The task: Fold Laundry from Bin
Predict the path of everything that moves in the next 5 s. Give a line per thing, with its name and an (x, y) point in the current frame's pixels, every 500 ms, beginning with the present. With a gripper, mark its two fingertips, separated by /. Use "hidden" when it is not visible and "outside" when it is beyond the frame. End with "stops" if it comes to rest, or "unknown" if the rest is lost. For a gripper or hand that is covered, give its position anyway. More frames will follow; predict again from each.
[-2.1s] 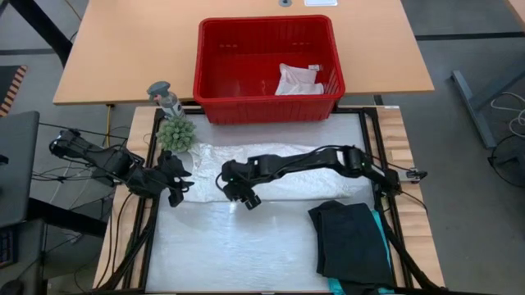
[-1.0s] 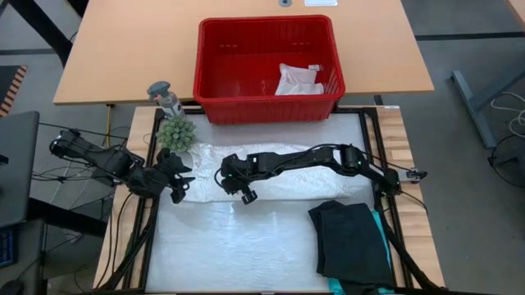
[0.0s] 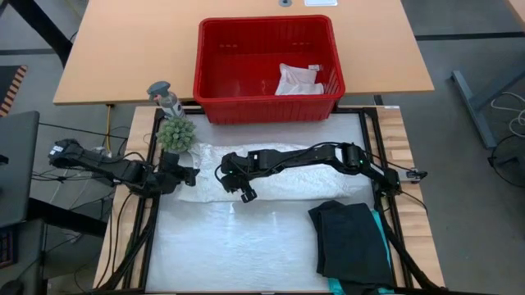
robot's left gripper: (195, 168)/(200, 170) (198, 166)/(206, 170) (204, 169)/(208, 171) (206, 171)/(206, 171) (203, 176)/(203, 176) (204, 180)/(204, 180) (201, 181)/(201, 181) (201, 185)/(201, 185) (202, 184)/(204, 186) (203, 180)/(208, 183) (205, 171)/(210, 174)
robot's right gripper: (229, 183)/(228, 183) (229, 182)/(229, 182) (229, 182)/(229, 181) (233, 179)/(233, 178) (235, 177)/(234, 176) (237, 177)/(237, 177) (238, 186)/(237, 185) (238, 185)/(237, 184) (240, 184)/(238, 180) (233, 187)/(231, 181) (229, 186)/(228, 181)

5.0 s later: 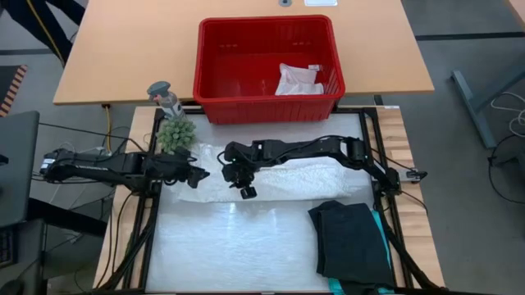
robot's left gripper: (205, 171)/(210, 174) (211, 179)/(216, 183) (206, 185)/(212, 189) (208, 187)/(213, 190) (210, 183)/(214, 187) (203, 155)/(209, 159) (206, 149)/(213, 153) (204, 158)/(211, 161) (204, 162)/(211, 165) (203, 161)/(209, 164) (218, 155)/(221, 157)
robot's right gripper: (229, 186)/(228, 181) (236, 189)/(234, 184) (237, 188)/(236, 183) (241, 189)/(240, 184) (239, 186)/(238, 181) (235, 183)/(234, 178) (238, 182)/(237, 177) (240, 178)/(239, 173) (287, 165)/(286, 161) (324, 162)/(325, 157) (334, 161)/(346, 155)

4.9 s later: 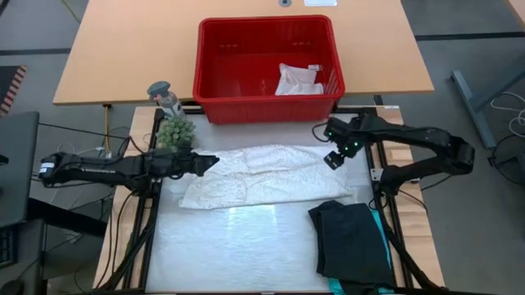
white textured garment: (267, 176) (267, 176) (267, 176) (267, 176) (265, 175) (262, 174) (256, 174) (249, 175) (239, 175) (236, 176) (235, 176)
robot's left gripper: (216, 157)/(219, 158) (226, 159)/(230, 162) stops
robot's right gripper: (334, 162)/(343, 154) (337, 168)/(350, 164) (333, 168)/(346, 165) (332, 170)/(345, 169) (333, 168)/(333, 168) (327, 160)/(327, 160) (315, 155)/(316, 155) (290, 159)/(291, 159) (262, 169)/(263, 169) (256, 166)/(257, 165) (252, 171)/(254, 170)

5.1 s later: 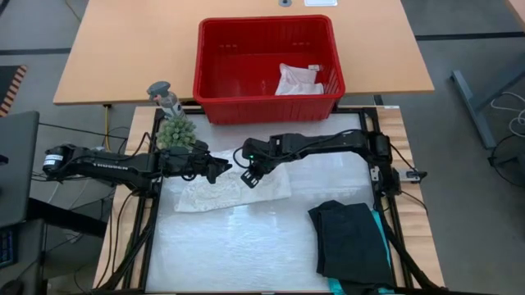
robot's right gripper: (250, 172)/(253, 170) (247, 164)/(254, 157) (254, 193)/(252, 183) (253, 216)/(249, 202) (250, 207)/(249, 193) (243, 190)/(243, 187) (242, 177)/(242, 175) (241, 161)/(241, 160) (239, 155)/(239, 152) (239, 169)/(237, 159) (240, 162)/(239, 161)

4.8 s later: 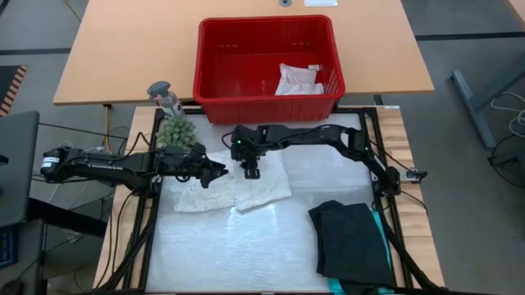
white textured garment: (235, 177) (235, 177) (234, 176) (234, 176) (234, 176) (234, 176) (234, 176) (234, 176) (237, 175) (254, 175) (260, 173)
robot's left gripper: (226, 166)/(229, 171) (226, 165)/(229, 170) (226, 165)/(228, 170) (228, 172)/(230, 178) (246, 175)/(249, 181) (254, 176)/(258, 182) (246, 175)/(249, 179) (240, 173)/(245, 177) (243, 175)/(248, 180) (262, 172)/(266, 176) (248, 152)/(251, 157)
robot's right gripper: (240, 167)/(239, 160) (238, 157)/(238, 157) (233, 154)/(233, 151) (237, 140)/(238, 135) (277, 159)/(282, 152) (277, 158)/(287, 151) (279, 159)/(290, 156) (269, 167)/(279, 165) (274, 168)/(275, 167) (291, 160)/(292, 160) (300, 150)/(301, 150)

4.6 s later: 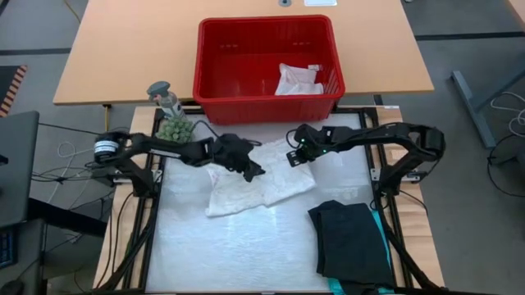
white textured garment: (258, 175) (260, 172) (263, 170) (268, 167) (280, 166) (284, 161) (272, 163) (271, 161) (273, 166) (270, 169) (268, 171)
robot's left gripper: (262, 168)/(265, 172) (241, 149)/(244, 155) (233, 166)/(236, 173) (238, 181)/(238, 181) (255, 191)/(255, 191) (269, 183)/(269, 183) (245, 178)/(245, 178) (242, 182)/(242, 182) (254, 193)/(254, 193) (256, 191)/(256, 191) (258, 189)/(258, 189)
robot's right gripper: (295, 159)/(296, 159) (298, 148)/(299, 148) (296, 146)/(297, 146) (298, 144)/(299, 144) (310, 143)/(311, 143) (315, 134)/(316, 134) (298, 137)/(299, 138) (293, 132)/(294, 132) (279, 136)/(281, 136) (259, 153)/(260, 152) (253, 162)/(255, 162)

